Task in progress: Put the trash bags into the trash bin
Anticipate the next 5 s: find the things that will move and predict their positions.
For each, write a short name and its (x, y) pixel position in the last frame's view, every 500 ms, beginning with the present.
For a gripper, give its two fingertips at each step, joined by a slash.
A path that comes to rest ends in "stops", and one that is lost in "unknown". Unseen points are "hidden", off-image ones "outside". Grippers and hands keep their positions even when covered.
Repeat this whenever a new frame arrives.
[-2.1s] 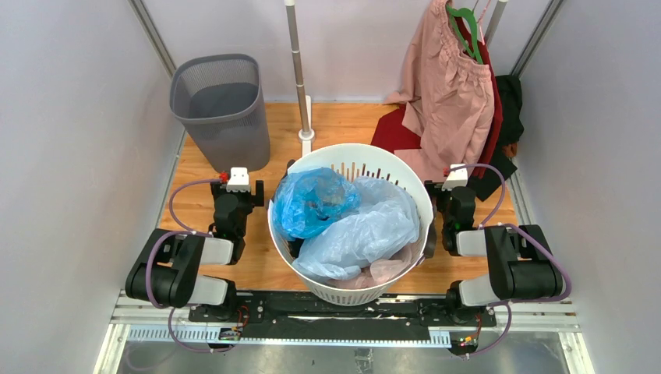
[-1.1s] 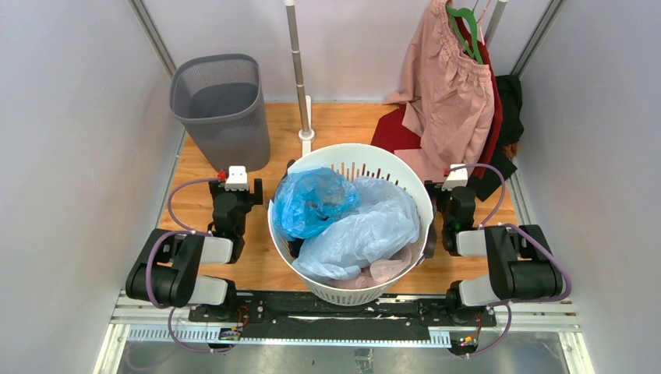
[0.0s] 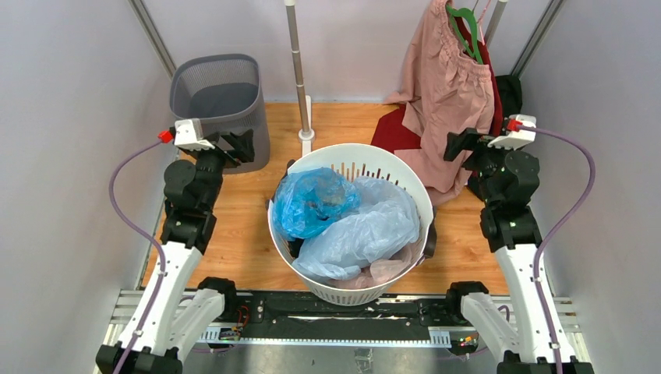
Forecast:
large pale blue trash bag: (360, 233) (360, 233) (360, 233) (360, 233) (357, 231) (352, 227) (354, 211) (372, 193) (385, 186) (375, 184) (368, 172)
bright blue trash bag: (313, 204) (313, 204) (313, 204) (313, 204) (311, 203) (310, 203) (307, 202) (308, 211) (311, 226) (313, 232) (313, 233)
robot's left gripper: (219, 132)/(250, 129) (228, 109)/(255, 114) (250, 109)/(277, 110) (277, 146)/(306, 154) (281, 157)/(313, 173) (290, 164)/(318, 181) (292, 131)/(320, 153) (300, 132)/(324, 160) (304, 156)/(319, 180) (296, 202)/(308, 225) (304, 199)/(317, 230)
robot's right gripper: (451, 133)/(485, 138) (436, 146)/(466, 150) (431, 148)/(460, 148) (397, 195)/(418, 180) (354, 235)/(373, 211) (356, 201)/(356, 201) (359, 165)/(359, 165) (388, 144)/(388, 144) (396, 145)/(396, 145) (386, 133)/(386, 133) (384, 129)/(384, 129)

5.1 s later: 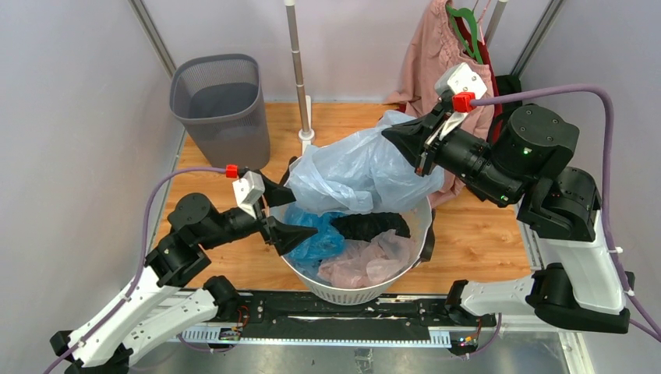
large pale blue trash bag: (367, 170) (369, 170) (378, 169) (407, 168) (437, 168) (459, 175) (440, 178) (380, 173) (347, 179) (343, 186) (353, 184)
bright blue trash bag: (313, 233) (313, 233) (313, 233) (313, 233) (312, 233) (308, 230) (303, 226) stops
pink trash bag: (366, 261) (366, 261) (366, 261) (366, 261) (364, 261) (356, 261) (350, 261) stops
crumpled grey-blue trash bag: hidden hidden hidden (325, 179) (335, 181) (356, 198) (359, 217) (336, 227) (308, 229) stops
robot's left gripper: (306, 196)/(319, 228) (318, 189)/(329, 210) (321, 192)/(324, 199) (317, 197)/(321, 203) (312, 199)/(317, 204) (305, 199)/(323, 212) (303, 177)/(326, 199) (297, 183)/(317, 210) (309, 186)/(326, 213) (328, 193)/(328, 193) (322, 191)/(322, 191)
robot's right gripper: (384, 129)/(384, 129) (387, 128)/(387, 128) (404, 128)/(404, 128) (450, 120)/(450, 120) (474, 119)/(474, 119) (531, 122)/(531, 122) (467, 119)/(467, 119) (388, 111)/(388, 111) (348, 119)/(348, 119) (336, 128)/(336, 128) (370, 125)/(370, 125)

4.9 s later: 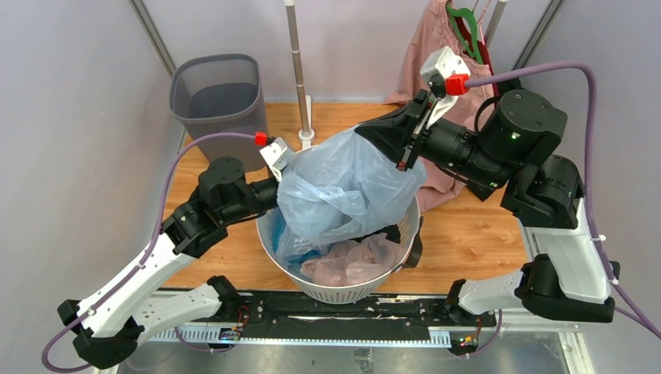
large pale blue trash bag: (349, 186) (364, 180) (391, 174) (450, 162) (405, 146) (360, 159) (358, 159) (375, 158) (395, 159) (389, 160) (368, 159)
crumpled grey-blue trash bag: (305, 227) (302, 222) (302, 217) (312, 211) (342, 221) (338, 229) stops
robot's left gripper: (324, 193)/(324, 193) (318, 184)/(318, 184) (295, 183)/(296, 184) (287, 193)/(290, 194) (295, 186)/(317, 211) (305, 193)/(319, 222) (289, 186)/(310, 210) (273, 183)/(297, 207) (281, 178)/(303, 207) (311, 179)/(326, 210) (331, 187)/(339, 218)
robot's right gripper: (358, 125)/(358, 125) (392, 128)/(392, 128) (423, 122)/(423, 122) (485, 101)/(485, 101) (441, 85)/(441, 85) (372, 88)/(372, 88) (377, 91)/(377, 91) (392, 91)/(392, 91) (417, 92)/(417, 92) (395, 94)/(395, 94) (373, 94)/(373, 94)

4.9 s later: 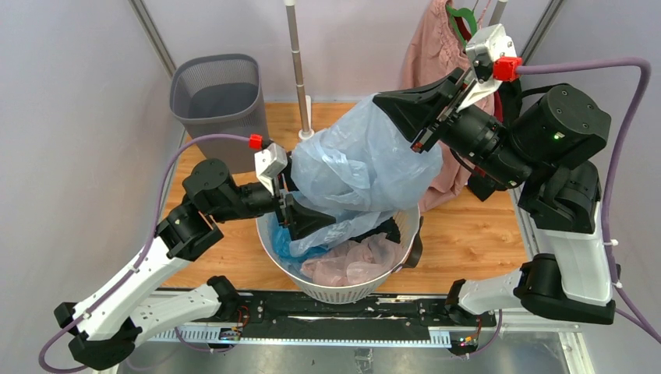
large pale blue trash bag: (367, 159) (374, 159) (381, 159) (388, 159) (374, 157) (348, 153) (338, 153) (345, 156) (398, 155) (434, 157) (412, 159)
black trash bag: (366, 225) (365, 225) (363, 224) (362, 223) (362, 223) (363, 223) (364, 223) (362, 223) (352, 224) (386, 239) (393, 237)
crumpled grey-blue trash bag: (337, 227) (335, 227) (333, 226) (331, 225) (332, 225) (335, 225) (336, 225) (335, 224) (329, 218) stops
robot's left gripper: (327, 185)/(336, 218) (331, 200)/(333, 206) (318, 207)/(322, 211) (296, 198)/(320, 218) (296, 193)/(312, 224) (295, 200)/(308, 233) (298, 189)/(317, 218) (318, 192)/(321, 199) (316, 205)/(318, 208) (308, 211)/(313, 216) (299, 185)/(311, 219)
robot's right gripper: (375, 95)/(375, 95) (391, 92)/(391, 92) (456, 83)/(456, 83) (438, 81)/(438, 81) (380, 78)/(380, 78) (355, 75)/(355, 75) (354, 73)/(354, 73) (345, 79)/(345, 79) (423, 66)/(423, 66) (458, 64)/(458, 64) (418, 61)/(418, 61)

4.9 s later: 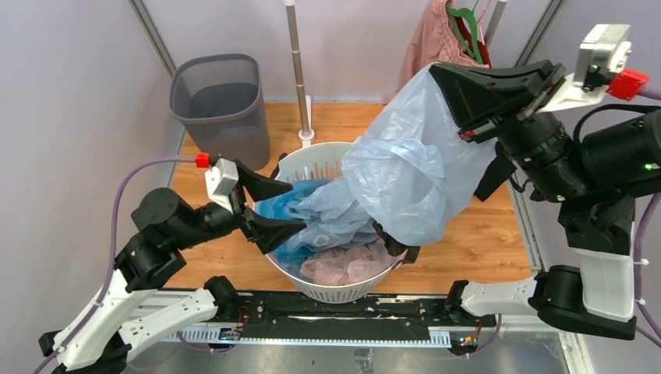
large pale blue trash bag: (418, 160) (366, 154) (355, 140) (350, 136) (355, 138) (370, 141) (386, 144) (387, 150) (356, 159) (342, 161) (314, 159)
black trash bag: (393, 238) (388, 230) (392, 219) (384, 215) (372, 213) (360, 206) (348, 199) (347, 197) (369, 208) (379, 205) (381, 191)
robot's left gripper: (295, 187)/(308, 221) (319, 185)/(332, 213) (339, 184)/(354, 209) (353, 182)/(371, 200) (331, 187)/(332, 188) (310, 210)/(311, 211) (295, 194)/(323, 212) (275, 172)/(303, 196) (289, 137)/(310, 176) (316, 128)/(331, 156) (281, 124)/(281, 124)
robot's right gripper: (428, 62)/(428, 62) (352, 56)/(352, 56) (318, 46)/(318, 46) (309, 53)/(309, 53) (368, 50)/(368, 50) (409, 43)/(409, 43) (416, 51)/(416, 51) (421, 56)/(421, 56) (362, 72)/(362, 72) (322, 89)/(322, 89) (347, 116)/(353, 103)

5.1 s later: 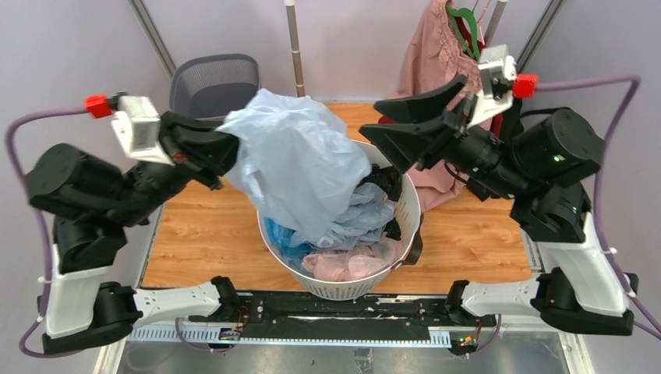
large pale blue trash bag: (294, 158) (237, 143) (233, 146) (226, 151) (222, 156) (205, 152) (181, 149) (180, 159) (188, 162) (207, 166) (224, 169)
white laundry basket: (339, 219) (340, 223) (364, 297) (344, 236) (331, 199) (329, 197) (329, 192) (343, 165) (372, 135) (387, 122) (399, 113)
bright blue trash bag: (292, 220) (293, 224) (312, 300) (298, 252) (293, 222) (301, 225) (306, 227) (317, 196) (345, 151) (359, 132) (369, 118)
pink trash bag: (351, 259) (352, 264) (366, 336) (358, 275) (359, 228) (366, 204) (366, 190) (380, 169) (408, 137) (423, 123) (434, 113)
black trash bag: (380, 186) (366, 183) (404, 265) (361, 193) (328, 148) (309, 150) (295, 152) (314, 128) (352, 95) (370, 81) (383, 70)
crumpled grey-blue trash bag: (346, 218) (338, 212) (354, 266) (329, 223) (317, 196) (318, 195) (313, 192) (325, 165) (354, 128) (369, 112) (380, 101)
robot's left gripper: (264, 122)/(264, 123) (198, 112)/(198, 113) (199, 117)/(199, 117) (199, 122)/(199, 122) (183, 128)/(183, 128) (177, 128)/(177, 128) (139, 121)/(139, 121) (130, 132)/(130, 132) (153, 136)/(153, 136) (172, 139)/(172, 139) (191, 138)/(191, 138)
robot's right gripper: (361, 125)/(373, 103) (347, 220)/(355, 198) (350, 326)/(349, 295) (344, 226)/(358, 204) (321, 194)/(336, 171) (337, 261)/(334, 224) (304, 333)/(298, 303) (272, 263)/(281, 242) (318, 204)/(331, 189) (320, 194)/(332, 180) (367, 215)/(389, 205)

